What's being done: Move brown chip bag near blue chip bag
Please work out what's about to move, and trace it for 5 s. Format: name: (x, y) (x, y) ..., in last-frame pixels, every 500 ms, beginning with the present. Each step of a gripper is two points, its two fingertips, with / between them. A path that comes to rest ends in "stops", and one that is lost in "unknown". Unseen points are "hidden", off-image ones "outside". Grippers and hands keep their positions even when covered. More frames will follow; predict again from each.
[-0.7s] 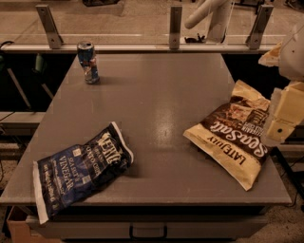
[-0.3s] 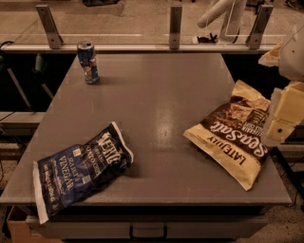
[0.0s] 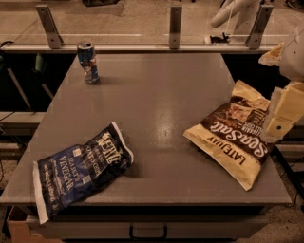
brown chip bag: (239, 132) (239, 132) (240, 131) (241, 129) (244, 121) (245, 111) (247, 100) (223, 96) (199, 92) (176, 90) (164, 95)
robot gripper: (267, 139)/(260, 61) (260, 127)/(263, 66) (252, 125)/(256, 82) (246, 122)/(248, 97) (245, 111)/(248, 102) (248, 96)/(250, 88) (250, 81)/(252, 74) (229, 77)/(231, 70) (208, 72)/(210, 66) (186, 71)/(188, 65) (173, 77)/(176, 70)

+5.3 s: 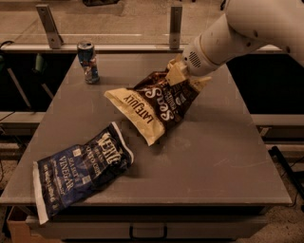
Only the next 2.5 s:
brown chip bag: (158, 99) (157, 110) (157, 113) stops
robot gripper: (168, 82)/(171, 75) (163, 93)/(166, 86) (168, 95)/(171, 88) (179, 91)/(181, 85) (190, 88)/(191, 83) (254, 73)/(255, 68)

